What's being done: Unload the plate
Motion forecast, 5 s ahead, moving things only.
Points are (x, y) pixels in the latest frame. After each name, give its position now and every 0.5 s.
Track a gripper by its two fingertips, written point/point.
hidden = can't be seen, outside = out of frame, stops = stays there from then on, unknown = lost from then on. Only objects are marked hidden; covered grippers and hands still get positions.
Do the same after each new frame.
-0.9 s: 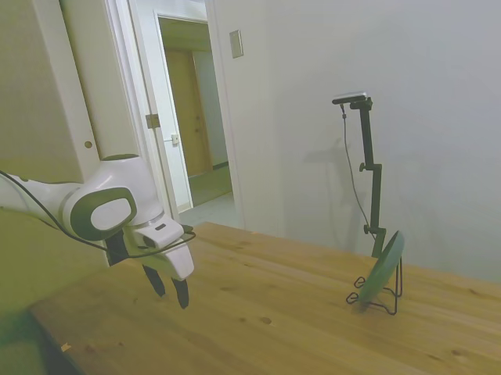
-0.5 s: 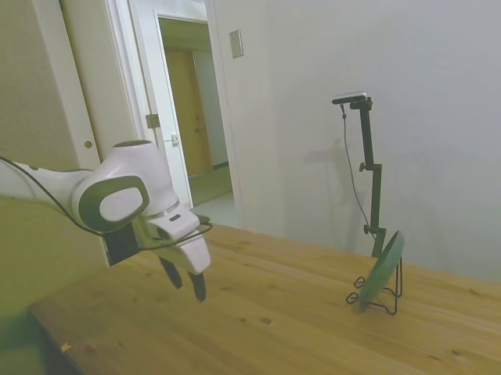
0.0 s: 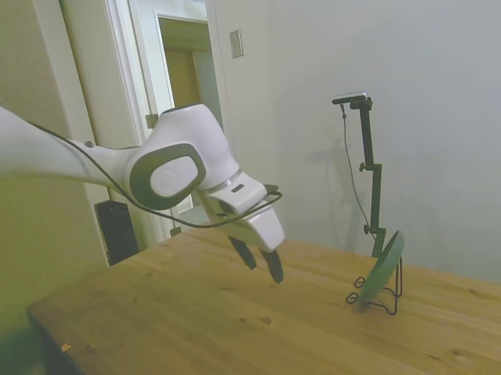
green plate: (382, 268) (382, 268) (382, 268) (382, 268) (382, 268) (382, 268) (382, 268) (382, 268) (382, 268) (378, 267) (371, 250)
gripper: (279, 279)/(255, 266) (309, 258)/(283, 249) (379, 233)/(353, 229) (400, 242)/(374, 239) (399, 256)/(373, 249) (401, 267)/(375, 258) (407, 269)/(380, 260) (405, 267)/(381, 260) (397, 265)/(387, 262) (392, 262)/(391, 262) (390, 250)/(390, 250)

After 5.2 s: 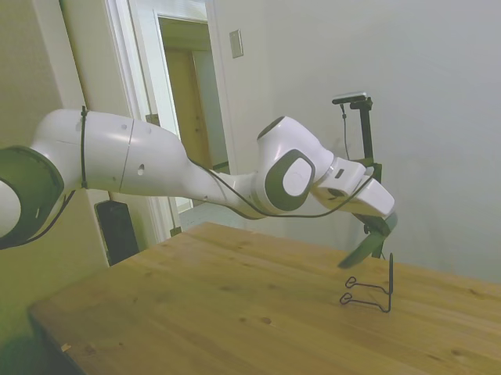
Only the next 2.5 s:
green plate: (369, 241) (320, 219) (284, 247) (250, 288) (253, 298) (259, 302)
gripper: (387, 236)/(387, 236) (335, 202)/(335, 202) (271, 237)/(271, 237) (271, 284)/(271, 284) (279, 304)/(279, 304) (286, 307)/(286, 307)

